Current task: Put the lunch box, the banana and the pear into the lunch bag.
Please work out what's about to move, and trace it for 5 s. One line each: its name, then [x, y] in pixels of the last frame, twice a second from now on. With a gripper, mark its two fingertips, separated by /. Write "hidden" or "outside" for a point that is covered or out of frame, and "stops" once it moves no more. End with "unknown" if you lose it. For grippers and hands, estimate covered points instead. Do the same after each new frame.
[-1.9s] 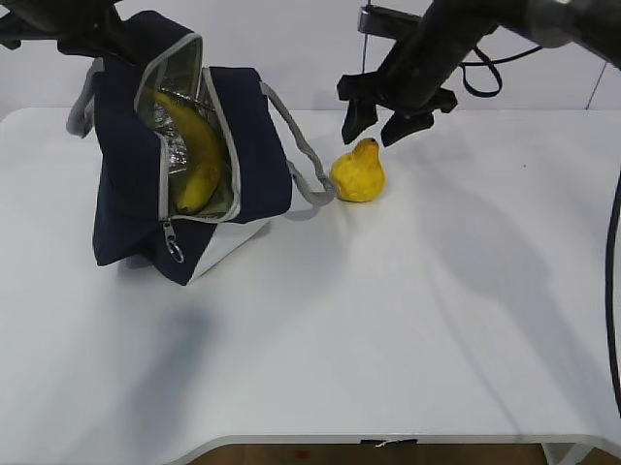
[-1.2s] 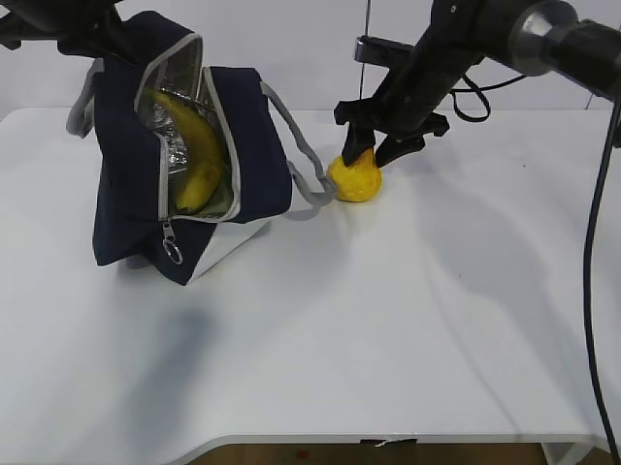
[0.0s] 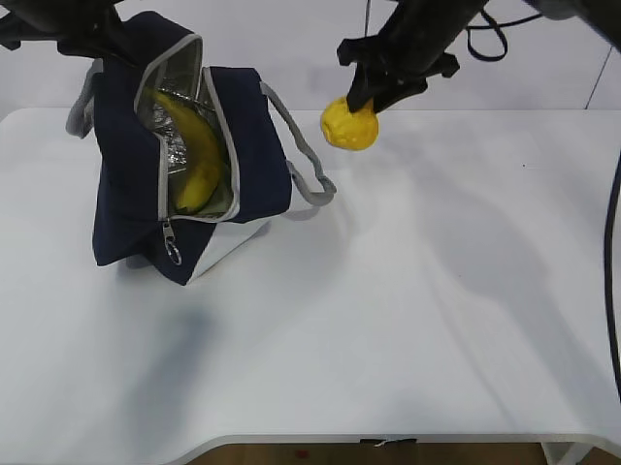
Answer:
yellow pear: [350, 122] [319, 23] [228, 23] [227, 71] [226, 118] [225, 166] [225, 168] [225, 168] [226, 168] [227, 168] hidden
yellow banana: [196, 151] [196, 151] [196, 151] [198, 149] [200, 146] [202, 143] [202, 143] [202, 143] [202, 143] [210, 142] [249, 137]
navy lunch bag with grey zipper: [184, 155] [184, 155] [184, 155] [185, 155] [186, 156] [186, 156] [186, 156] [186, 156] [186, 156] [196, 154] [243, 143]
robot's left gripper: [139, 58]/[140, 58] [140, 58]/[140, 58] [142, 58]/[142, 58] [142, 58]/[142, 58] [142, 58]/[143, 58] [142, 58]/[143, 58] [143, 58]/[143, 58] [143, 58]/[143, 58] [143, 58]/[143, 58] [143, 58]/[143, 58] [198, 69]/[199, 69]
robot's right gripper: [360, 102]/[380, 103] outside outside [198, 91]/[226, 92] [225, 74]/[269, 72] [277, 51]/[320, 57] [270, 96]/[304, 103] [271, 96]/[299, 103] [260, 111]/[287, 118] [274, 124]/[276, 125] [293, 59]/[294, 59]

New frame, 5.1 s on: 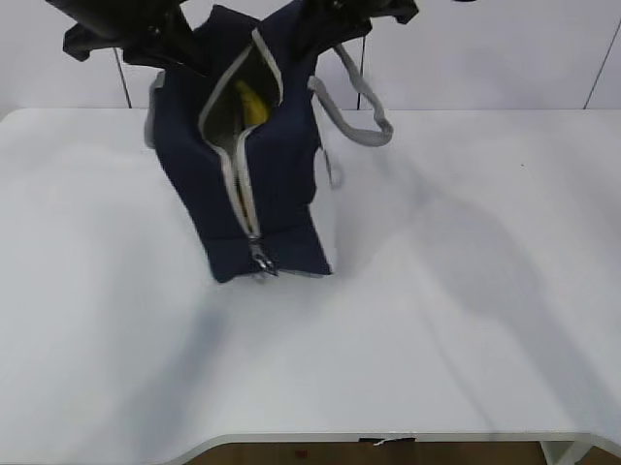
yellow pear: hidden [279, 232] [363, 242] [372, 257] [370, 258] [365, 256] [361, 254] hidden hidden hidden hidden
yellow banana: [255, 136] [274, 173] [339, 169] [349, 181] hidden hidden hidden hidden hidden hidden hidden
navy lunch bag with grey zipper: [250, 141] [278, 173] [353, 169] [364, 181] [361, 188] [354, 193] [347, 198] stops
robot's left gripper: [214, 70]/[215, 70] [267, 75]/[267, 75] [329, 76]/[329, 76] [346, 97]/[347, 97] [341, 97]/[352, 93] [314, 101]/[354, 89] [195, 50]/[236, 39] [130, 57]/[173, 57] [135, 61]/[175, 64] [139, 62]/[177, 65] [145, 72]/[183, 74]
robot's right gripper: [302, 48]/[302, 48] [348, 107]/[348, 107] [393, 79]/[394, 79] [407, 95]/[408, 95] [404, 113]/[412, 112] [395, 58]/[423, 55] outside [543, 30]/[577, 28] [545, 292]/[563, 262] [448, 337]/[456, 295] [370, 334]/[379, 293]

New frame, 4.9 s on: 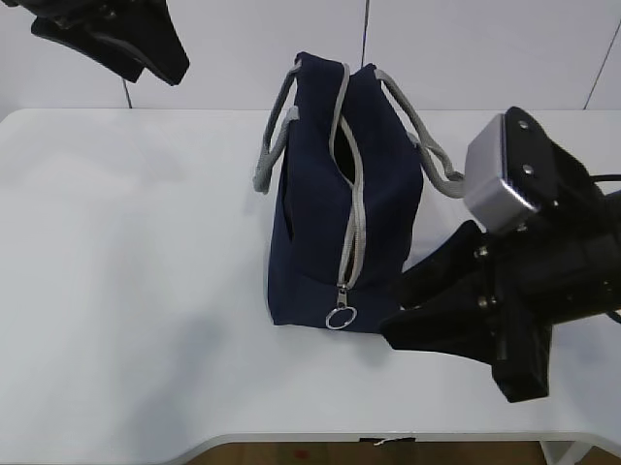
robot's right gripper: [382, 336]/[389, 298] [353, 345]/[364, 303] [348, 343]/[362, 306] [339, 353]/[351, 315] [341, 356]/[353, 318] [340, 321]/[357, 288] [350, 334]/[368, 302] [350, 335]/[368, 302] [342, 332]/[357, 296] [336, 332]/[349, 294] [337, 330]/[350, 290]

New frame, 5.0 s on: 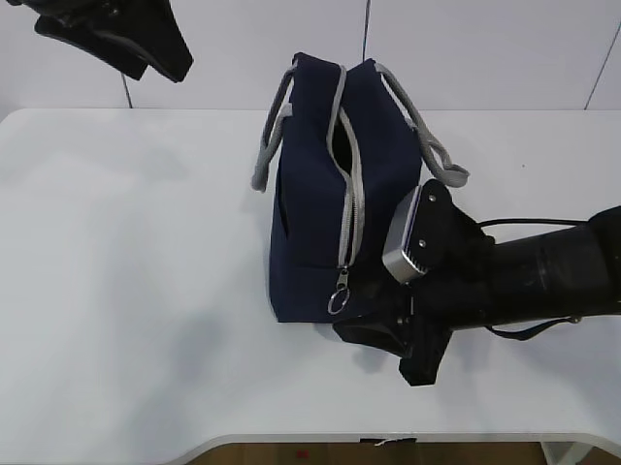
navy lunch bag with grey zipper: [343, 195] [343, 195] [343, 195] [343, 195] [343, 195] [343, 194] [345, 192] [342, 188] [333, 180] [314, 168] [313, 167]
robot's left gripper: [149, 70]/[186, 72] [149, 70]/[186, 72] [149, 69]/[186, 71] [149, 69]/[186, 71] [150, 69]/[186, 71] [151, 67]/[188, 69] [151, 67]/[188, 69] [151, 66]/[188, 68] [160, 66]/[197, 67] [161, 71]/[196, 74] [195, 90]/[226, 96]
robot's right gripper: [337, 330]/[350, 290] [330, 329]/[342, 292] [333, 317]/[338, 301] [335, 309]/[335, 309] [353, 304]/[353, 304] [364, 294]/[364, 294] [368, 261]/[368, 261] [346, 170]/[347, 170] [324, 106]/[325, 106] [307, 81]/[307, 80] [305, 68]/[305, 67]

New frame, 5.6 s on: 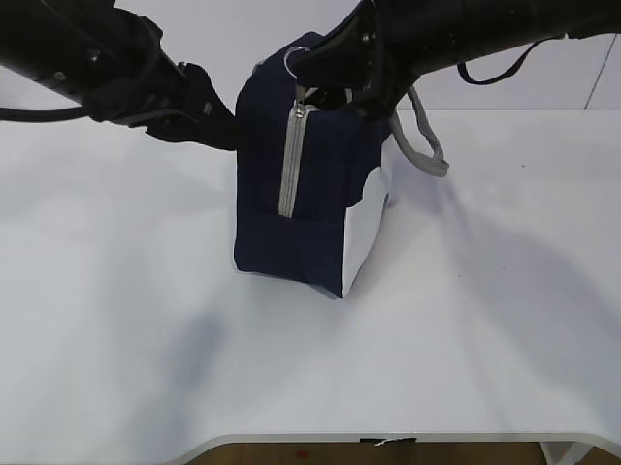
navy lunch bag with grey zipper: [312, 166] [312, 166] [316, 165] [316, 165] [316, 165] [316, 166] [314, 167] [313, 169] [311, 170] [298, 180] [285, 189]
robot's left gripper: [217, 131]/[245, 141] [232, 115]/[261, 123] [257, 118]/[268, 121] [263, 122]/[263, 122] [263, 123]/[263, 123] [263, 130]/[263, 130] [264, 136]/[264, 136] [263, 151]/[263, 151] [251, 164]/[251, 164] [235, 177]/[235, 177] [205, 189]/[205, 189]
robot's right gripper: [304, 68]/[305, 68] [304, 68]/[305, 68] [304, 68]/[305, 68] [304, 68]/[304, 68] [303, 63]/[303, 63] [316, 36]/[316, 36] [323, 2]/[323, 2] [330, 11]/[331, 11] [346, 23]/[346, 22] [342, 23]/[342, 23] [341, 35]/[341, 35]

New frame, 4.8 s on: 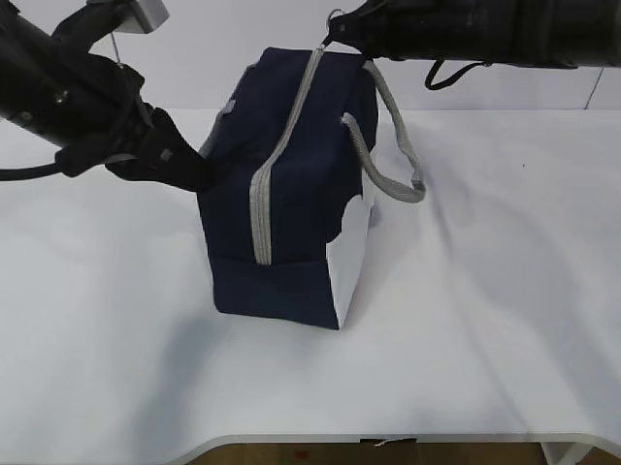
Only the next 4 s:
navy lunch bag with grey zipper: [289, 187] [278, 192] [266, 197] [257, 202] [256, 202] stops
robot's left gripper: [213, 187]/[213, 187] [175, 184]/[175, 184] [167, 185]/[167, 185] [138, 67]/[163, 71] outside [233, 33]/[259, 22] [250, 67]/[275, 56] [267, 74]/[286, 66] [277, 72]/[279, 71]
robot's right gripper: [343, 31]/[344, 31] [346, 56]/[346, 56] [340, 78]/[341, 78] [333, 75]/[334, 75] stops

